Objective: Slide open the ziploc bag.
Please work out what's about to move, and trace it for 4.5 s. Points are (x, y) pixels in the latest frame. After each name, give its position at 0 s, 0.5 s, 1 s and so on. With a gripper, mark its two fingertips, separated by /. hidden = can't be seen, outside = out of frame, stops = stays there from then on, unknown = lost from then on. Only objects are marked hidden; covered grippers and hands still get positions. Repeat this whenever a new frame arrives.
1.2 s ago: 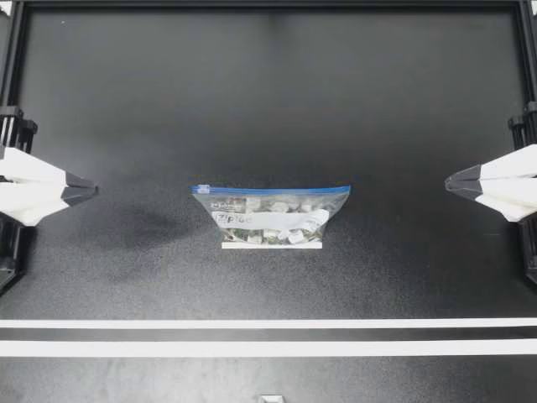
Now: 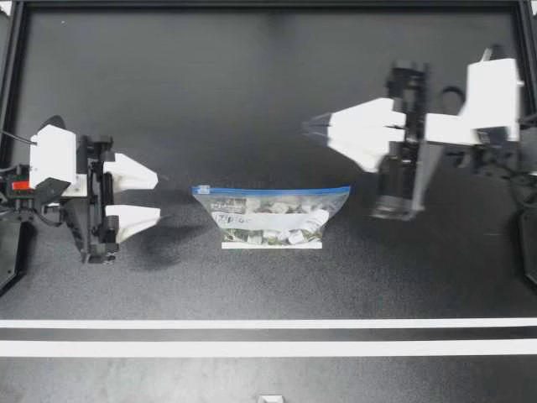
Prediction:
robot's left gripper: (160, 176)/(164, 206) (176, 168)/(183, 203) (188, 170)/(195, 204) (193, 191)/(193, 192) (193, 193)/(193, 193) stops
robot's right gripper: (324, 132)/(324, 126) (230, 155)/(235, 111) (211, 180)/(214, 138) (212, 209)/(213, 165) (212, 224)/(212, 180) (212, 212)/(212, 193) (234, 207)/(234, 197) (291, 206)/(291, 196) (337, 208)/(336, 198) (344, 210)/(344, 200)

